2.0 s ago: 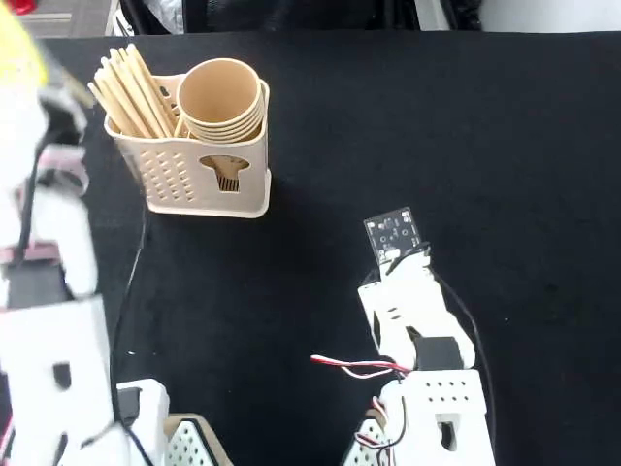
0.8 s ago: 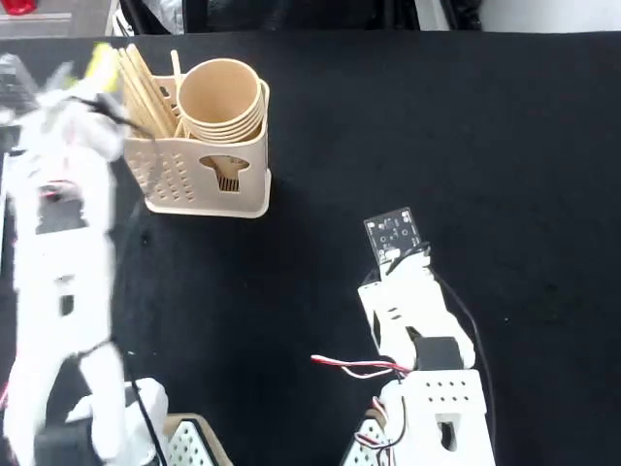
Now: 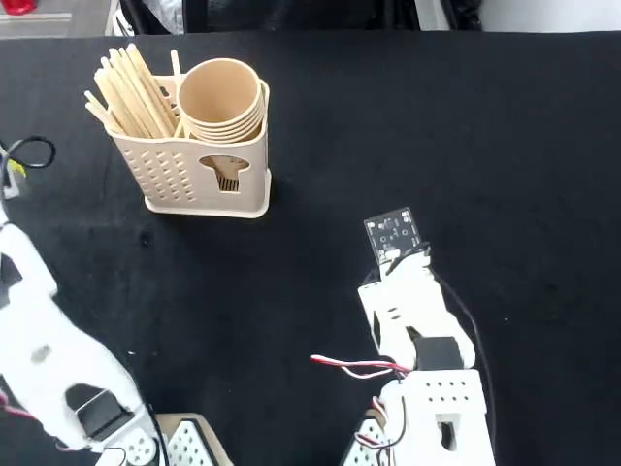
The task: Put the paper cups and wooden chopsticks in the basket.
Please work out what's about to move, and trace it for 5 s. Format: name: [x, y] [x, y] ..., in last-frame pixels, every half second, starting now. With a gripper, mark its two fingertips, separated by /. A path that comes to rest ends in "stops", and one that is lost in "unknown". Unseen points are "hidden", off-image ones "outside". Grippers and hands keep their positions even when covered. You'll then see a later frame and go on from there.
wooden chopstick: [2, 217] [2, 217] [9, 217] hidden hidden hidden [65, 245] [54, 232] [8, 177] [58, 92] [129, 82]
left gripper: [0, 194]/[12, 167] [0, 214]/[12, 189] [2, 220]/[18, 208] [18, 224]/[31, 217] [33, 228]/[42, 225] [36, 235]/[44, 232] [53, 226]/[62, 223] [40, 210]/[48, 207] [5, 178]/[8, 174] [50, 87]/[64, 83] [114, 82]/[125, 77]

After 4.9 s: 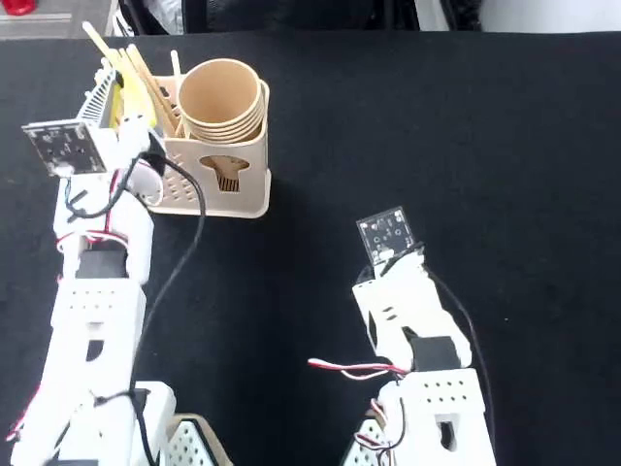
wooden chopstick: [126, 76] [139, 107] [153, 138] [155, 145] stops
left gripper: [113, 68]/[123, 63] [119, 138]/[130, 134] [126, 208]/[137, 204] [122, 263]/[133, 261] [123, 280]/[133, 278] stops
right gripper: [380, 269]/[390, 266] [380, 269]/[390, 266] [380, 269]/[390, 266] [380, 284]/[390, 282] [394, 289]/[404, 287] [417, 288]/[427, 287] stops

